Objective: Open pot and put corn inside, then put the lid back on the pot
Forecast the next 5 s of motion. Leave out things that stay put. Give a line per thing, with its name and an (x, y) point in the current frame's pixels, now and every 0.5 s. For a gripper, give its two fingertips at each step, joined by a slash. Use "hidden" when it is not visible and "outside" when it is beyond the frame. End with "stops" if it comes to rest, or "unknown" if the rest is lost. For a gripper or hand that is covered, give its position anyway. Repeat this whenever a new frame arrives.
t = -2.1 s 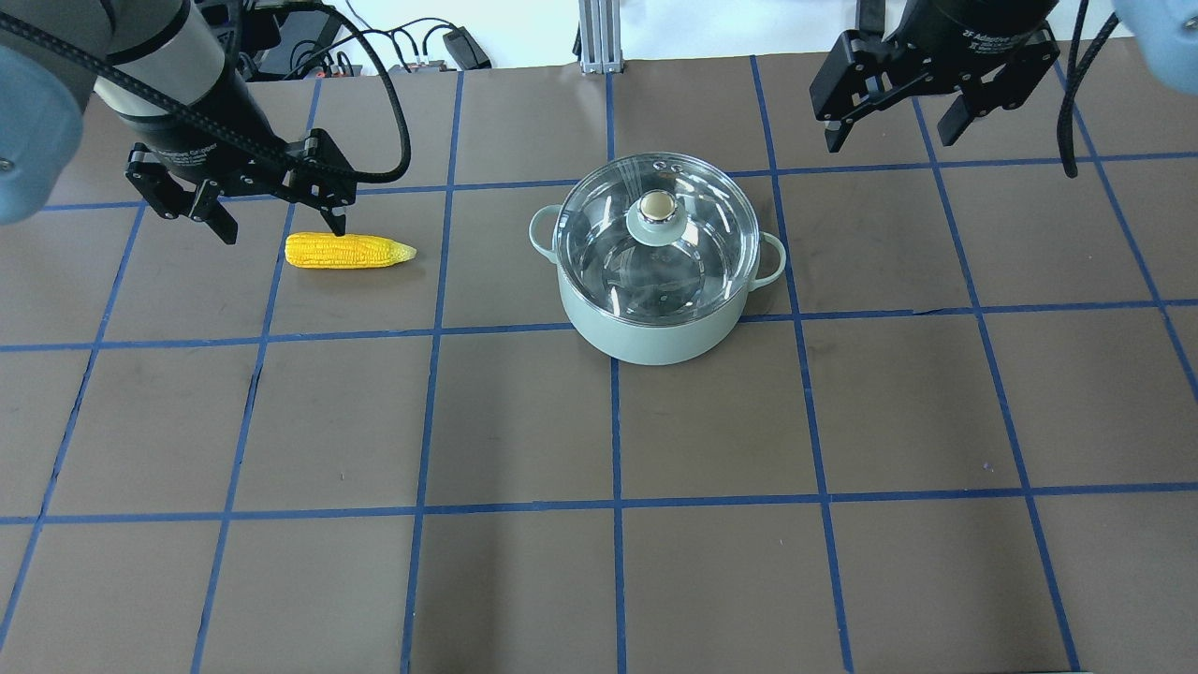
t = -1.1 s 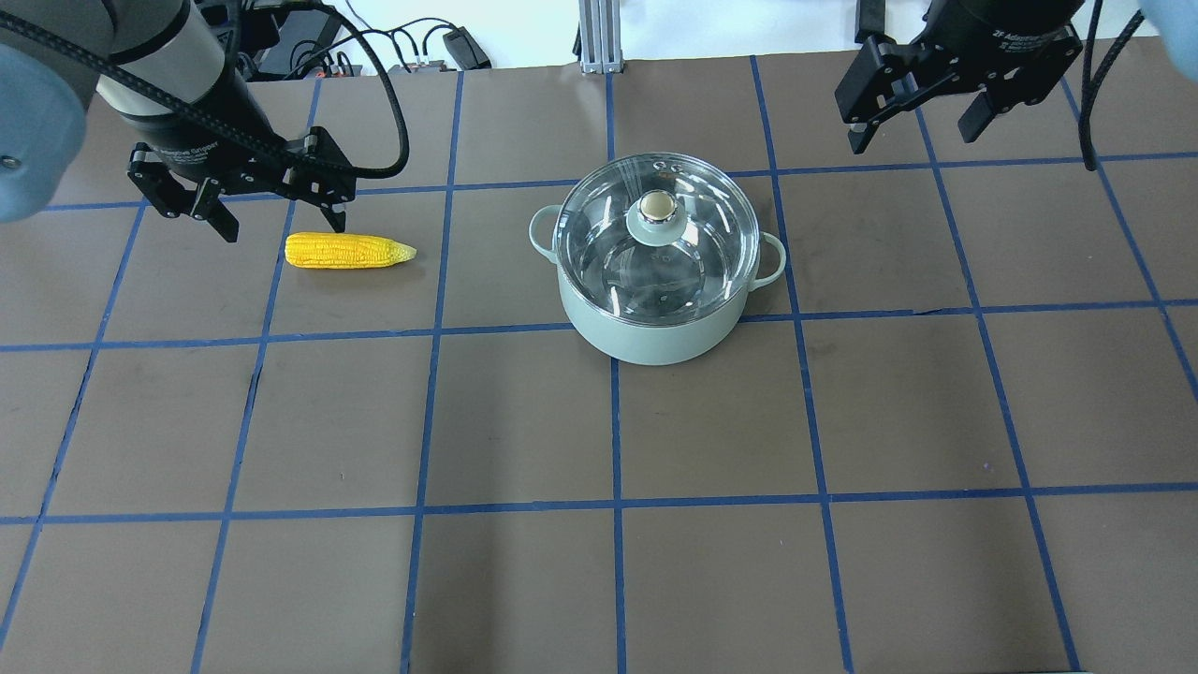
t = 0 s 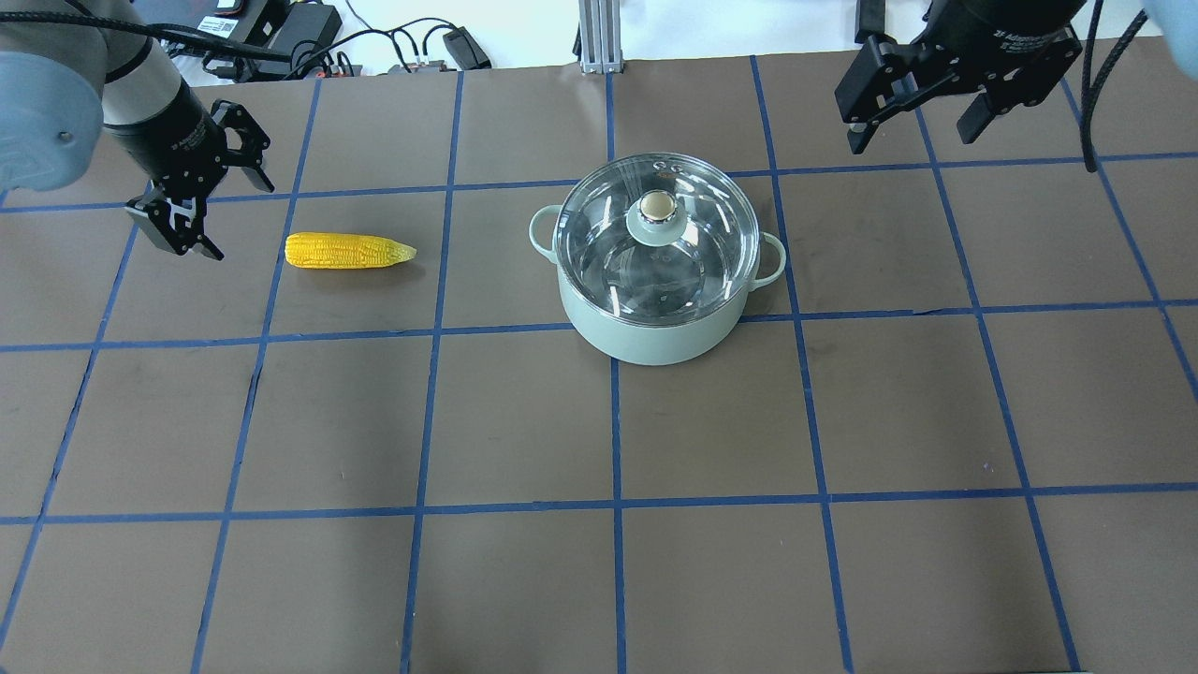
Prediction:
yellow corn cob: (348, 251) (348, 251) (348, 251) (348, 251) (348, 251) (348, 251) (348, 251) (350, 249) (345, 233) (355, 199) (396, 183)
glass pot lid: (657, 236) (657, 236) (657, 236) (657, 236) (657, 236) (657, 236) (657, 236) (657, 236) (657, 236) (655, 236) (724, 218)
robot's left gripper: (218, 253)/(264, 191) (258, 272)/(288, 215) (285, 266)/(305, 212) (300, 276)/(319, 224) (313, 272)/(329, 221) (317, 276)/(333, 226) (320, 275)/(335, 225) (327, 261)/(333, 236) (318, 238)/(323, 211) (329, 210)/(333, 188) (345, 185)/(351, 161)
robot's right gripper: (857, 144)/(959, 136) (855, 144)/(957, 137) (851, 116)/(952, 111) (752, 89)/(846, 97) (641, 125)/(723, 146) (632, 167)/(707, 189) (634, 187)/(705, 208) (635, 195)/(703, 214) (637, 206)/(688, 222) (640, 206)/(677, 218) (651, 189)/(691, 201)

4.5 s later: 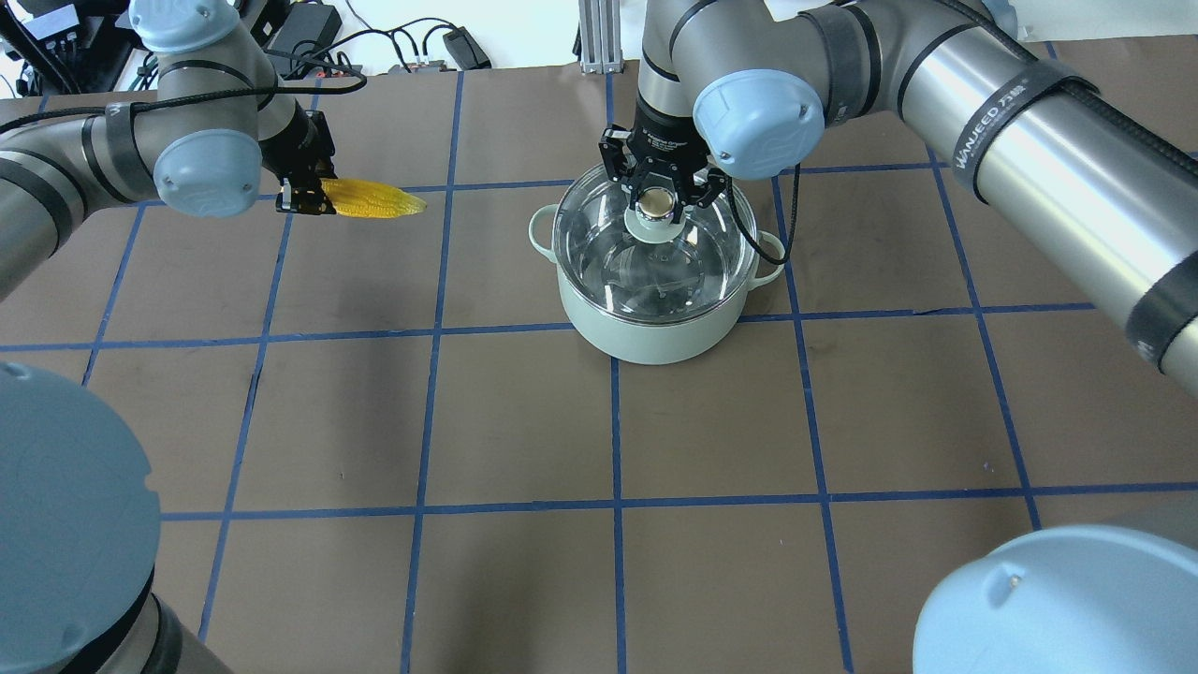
yellow corn cob: (356, 198) (397, 182) (438, 166) (504, 181) (577, 203) (650, 226) (659, 232) (655, 245) stops
glass pot lid: (655, 236) (726, 217) (797, 198) (870, 197) (943, 200) (1017, 204) (1024, 203) (1017, 199) (956, 186) (832, 168) (719, 177)
robot's left gripper: (329, 209)/(334, 188) (346, 184)/(351, 161) (429, 174)/(433, 149) (538, 186)/(542, 159) (607, 209)/(611, 181) (617, 231)/(622, 206) (620, 241)/(625, 215) (644, 261)/(658, 192) (611, 242)/(649, 179) (478, 201)/(533, 149) (355, 181)/(430, 144)
robot's right gripper: (639, 206)/(677, 218) (652, 188)/(692, 200) (823, 156)/(872, 158) (1003, 156)/(1054, 149) (1013, 169)/(1061, 161) (1010, 171)/(1058, 163) (1007, 170)/(1055, 163) (1005, 168)/(1053, 162) (941, 148)/(992, 146) (815, 134)/(863, 135) (695, 150)/(739, 156)

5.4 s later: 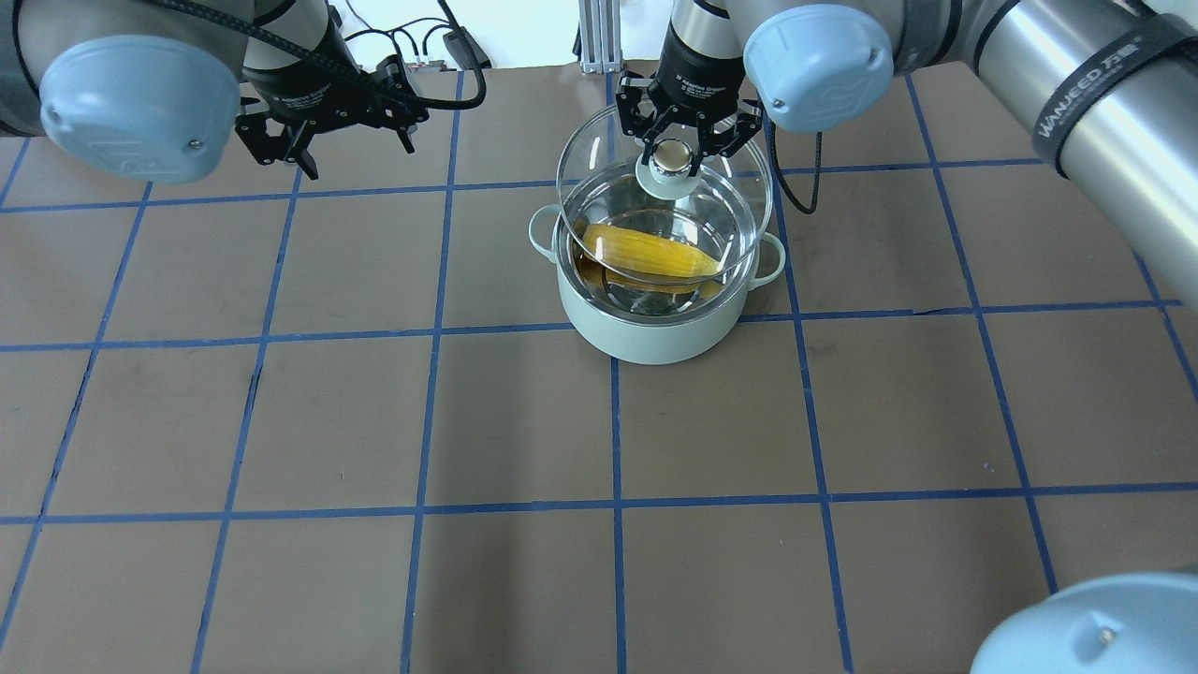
glass pot lid: (665, 193) (655, 211) (655, 220) (657, 225) (657, 227) (657, 229) stops
robot's left gripper: (315, 169)/(403, 147) (299, 165)/(393, 153) (291, 172)/(386, 162) (273, 174)/(366, 173) (266, 186)/(361, 176) (265, 194)/(359, 182) (269, 195)/(363, 182) (289, 194)/(381, 179) stops
robot's right gripper: (647, 161)/(688, 171) (637, 180)/(676, 191) (639, 189)/(678, 199) (640, 194)/(678, 204) (640, 196)/(679, 206) (641, 198)/(680, 209) (641, 201)/(679, 212) (639, 210)/(680, 223) (634, 207)/(686, 223) (630, 179)/(694, 198) (723, 152)/(816, 154)

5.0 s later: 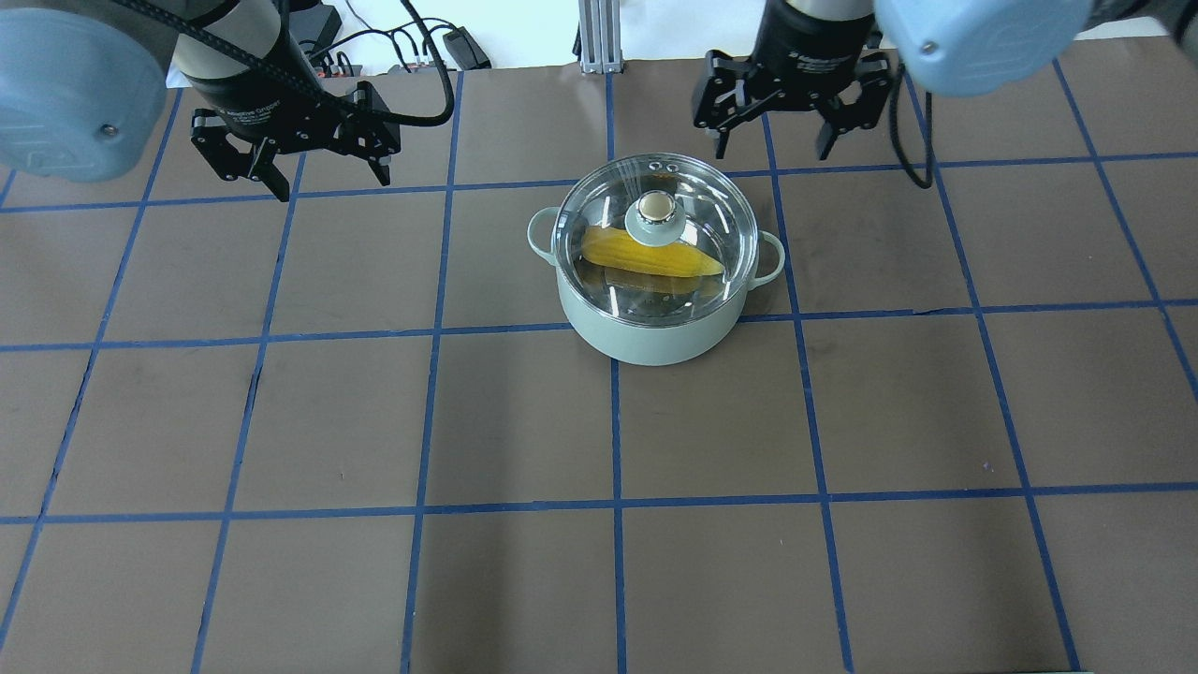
robot's right gripper: (723, 152)/(816, 154) (822, 162)/(926, 147) (833, 172)/(937, 153) (834, 164)/(937, 145) (843, 146)/(947, 127) (850, 142)/(953, 123) stops

